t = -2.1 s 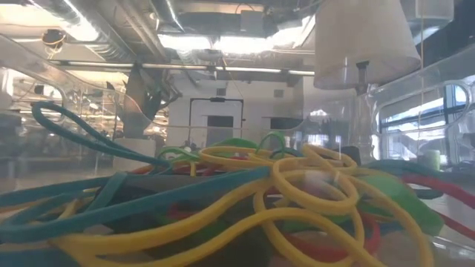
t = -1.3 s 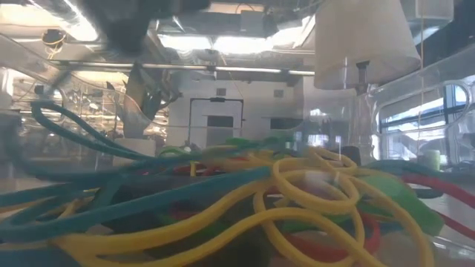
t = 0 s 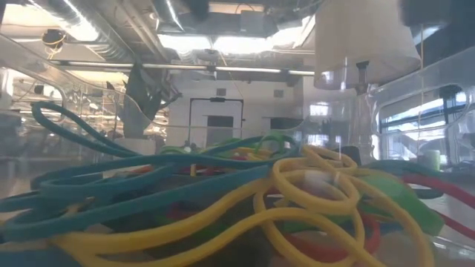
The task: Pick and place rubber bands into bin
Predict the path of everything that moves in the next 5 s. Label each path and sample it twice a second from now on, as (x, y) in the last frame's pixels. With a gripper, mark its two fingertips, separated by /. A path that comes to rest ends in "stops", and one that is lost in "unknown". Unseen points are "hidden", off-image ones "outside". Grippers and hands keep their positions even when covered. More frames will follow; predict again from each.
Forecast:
green rubber band: hidden hidden hidden hidden hidden hidden (300, 139) (298, 151) stops
robot's left gripper: (204, 17)/(204, 17) (134, 55)/(134, 55) (107, 69)/(107, 68) (97, 70)/(97, 70) (99, 73)/(98, 73) (101, 73)/(101, 73) (102, 73)/(102, 72) (113, 76)/(113, 76) (116, 73)/(115, 73) (117, 70)/(117, 70) (117, 69)/(117, 69)
robot's right gripper: (456, 89)/(456, 89) (292, 82)/(292, 82) (273, 142)/(282, 142) (281, 185)/(290, 183) (289, 138)/(289, 138) (287, 42)/(287, 42) (299, 112)/(305, 115) (286, 72)/(313, 94) (274, 30)/(276, 33) (421, 32)/(421, 33) outside

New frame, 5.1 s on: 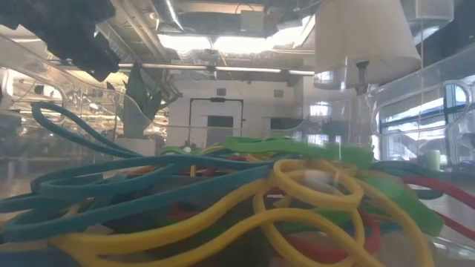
wide black rubber band: hidden hidden hidden hidden hidden (228, 112) (205, 135) stops
robot's left gripper: (117, 69)/(117, 69) (117, 70)/(117, 70) (121, 72)/(120, 72) (121, 72)/(121, 71) (120, 72)/(120, 72) (120, 73)/(120, 73) (120, 73)/(120, 73) (126, 65)/(126, 65) (184, 78)/(184, 78) (276, 121)/(283, 121) (264, 176)/(272, 181)
robot's right gripper: outside outside outside outside outside (214, 109)/(221, 113) (217, 87)/(248, 107) (303, 21)/(303, 22) (388, 76)/(388, 76) (432, 103)/(431, 104) (444, 98)/(443, 99)

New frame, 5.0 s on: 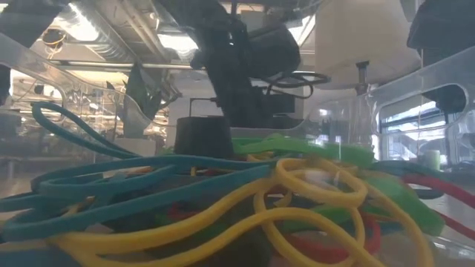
green rubber band: hidden hidden (241, 21) (215, 11) hidden (145, 50) (136, 127) (132, 160) stops
robot's left gripper: (264, 176)/(272, 181) (265, 168)/(265, 168) (268, 42)/(268, 42) (207, 21)/(207, 21) (209, 14)/(209, 14) outside (145, 181)/(145, 181) (174, 152)/(167, 135) (205, 31)/(206, 12) (169, 65)/(169, 65) (107, 70)/(107, 70)
robot's right gripper: (444, 98)/(443, 99) (447, 104)/(447, 104) (448, 107)/(447, 107) (448, 109)/(448, 110) (449, 109)/(448, 110) (450, 111)/(449, 111) (453, 117)/(452, 117) (454, 119)/(454, 120) (451, 113)/(450, 113) (454, 111)/(454, 111) outside

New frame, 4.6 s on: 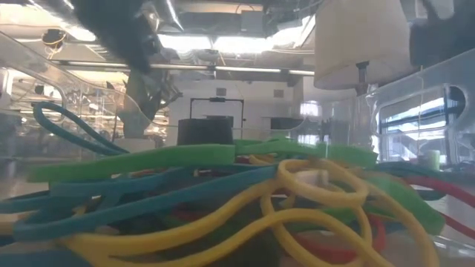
red rubber band: hidden hidden hidden hidden (301, 43) (312, 82) (299, 121) (308, 150) stops
robot's left gripper: (152, 73)/(152, 73) (106, 64)/(106, 64) (98, 59)/(98, 59) (91, 83)/(91, 83) (87, 91)/(87, 91) (81, 91)/(81, 91) (74, 90)/(74, 90) (72, 90)/(72, 90) (75, 89)/(75, 89) (87, 91)/(87, 90) (124, 75)/(124, 75)
robot's right gripper: (460, 119)/(460, 119) outside outside (443, 83)/(443, 83) outside outside (282, 63)/(284, 66) (290, 29)/(297, 54) (336, 88)/(336, 89) (351, 129)/(351, 129) (314, 127)/(315, 128)

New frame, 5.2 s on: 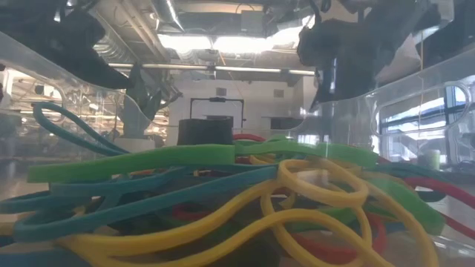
red rubber band: hidden hidden hidden hidden hidden hidden (297, 73) (234, 74) (156, 75) (156, 95) (192, 129)
robot's left gripper: (133, 83)/(133, 83) (132, 64)/(132, 64) (130, 70)/(130, 70) (129, 72)/(129, 72) (129, 72)/(129, 72) (129, 72)/(129, 72) (129, 72)/(129, 72) (130, 77)/(130, 77) stops
robot's right gripper: (304, 124)/(305, 125) (305, 125)/(306, 126) (310, 127)/(310, 128) (309, 130)/(309, 130) (301, 158)/(300, 157) (301, 196)/(300, 195) (291, 92)/(291, 92) outside (157, 53)/(157, 53) outside (165, 77)/(175, 84)

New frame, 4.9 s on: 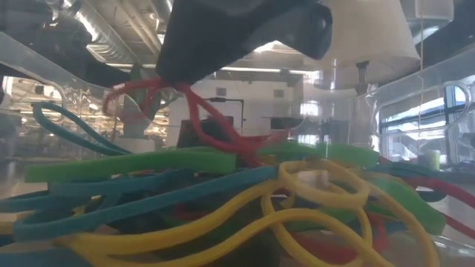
green rubber band: (131, 165) (121, 169) stops
red rubber band: (197, 121) (171, 160) stops
robot's right gripper: (167, 77)/(170, 80) (159, 39)/(199, 74) (263, 10)/(263, 11) (315, 56)/(315, 56) (411, 43)/(410, 43) (411, 49)/(411, 49) (400, 44)/(400, 45) (400, 45)/(396, 48) stops

